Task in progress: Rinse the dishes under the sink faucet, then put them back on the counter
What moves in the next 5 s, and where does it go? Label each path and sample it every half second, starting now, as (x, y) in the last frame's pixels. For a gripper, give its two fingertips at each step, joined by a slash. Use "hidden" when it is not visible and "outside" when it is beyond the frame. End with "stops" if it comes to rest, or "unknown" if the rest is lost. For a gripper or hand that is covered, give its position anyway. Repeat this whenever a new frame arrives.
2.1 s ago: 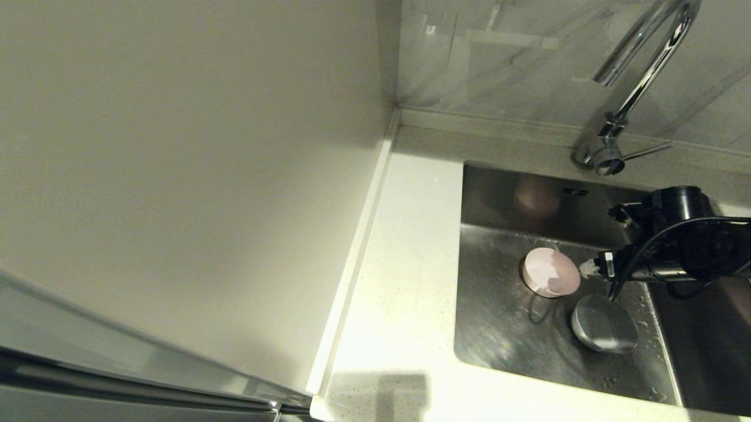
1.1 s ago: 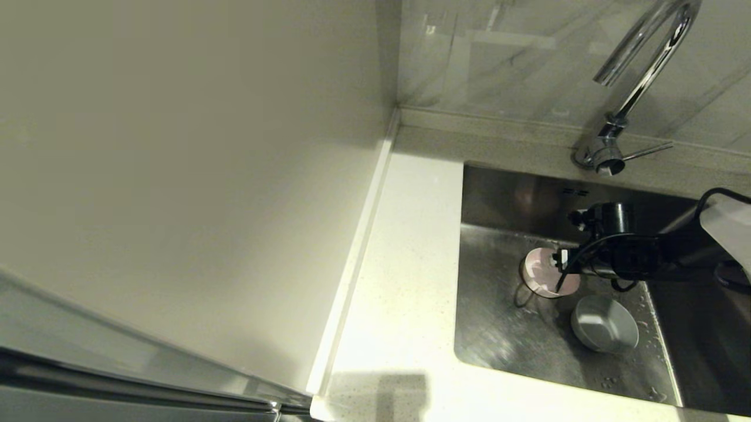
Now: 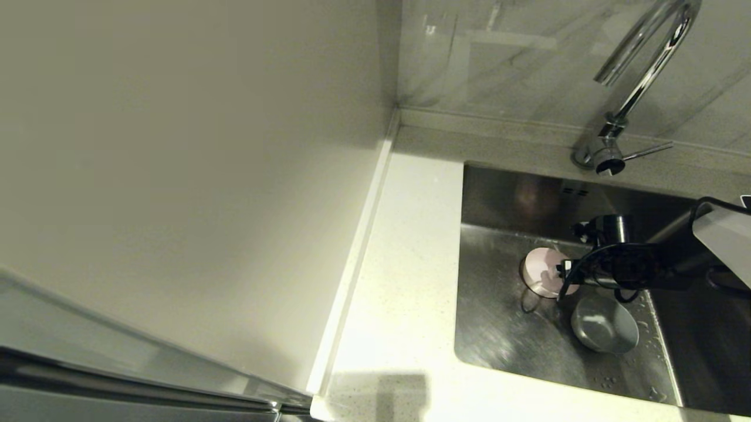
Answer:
pink bowl: (550, 272) (550, 272) (554, 269) (568, 266) (627, 251) (728, 190) (741, 197) (746, 191) (749, 172) hidden hidden
robot's right gripper: (553, 272)/(595, 273) (558, 274)/(600, 276) (568, 275)/(588, 277) (586, 272)/(588, 272) (645, 251)/(647, 251) outside outside outside outside outside outside

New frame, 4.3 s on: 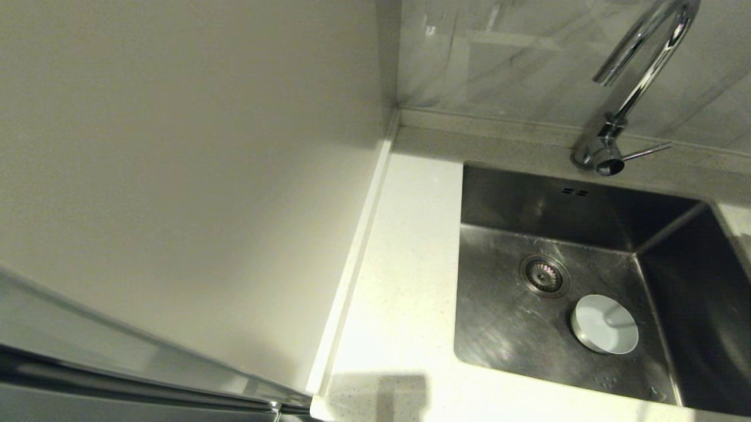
robot's right gripper: outside outside outside outside outside outside (650, 290)/(712, 277) (590, 304)/(647, 295) (571, 301)/(626, 293) (567, 310)/(621, 308) (557, 319)/(609, 319)

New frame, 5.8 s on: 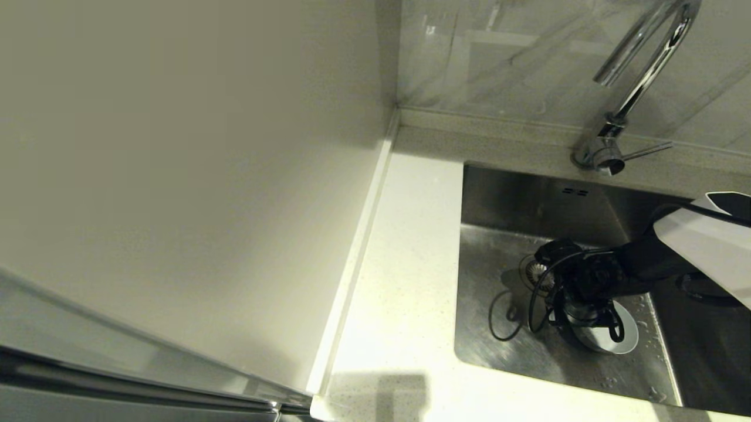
pale blue bowl: (604, 324) (625, 314) (679, 272) hidden (736, 219) (682, 184) (668, 182) (684, 149) hidden hidden hidden
robot's right gripper: (561, 320)/(588, 320) (584, 309)/(585, 310) (637, 260)/(638, 260) outside (731, 196)/(733, 197) (706, 129)/(707, 130) (682, 148)/(682, 150) (725, 95)/(725, 98) outside outside outside

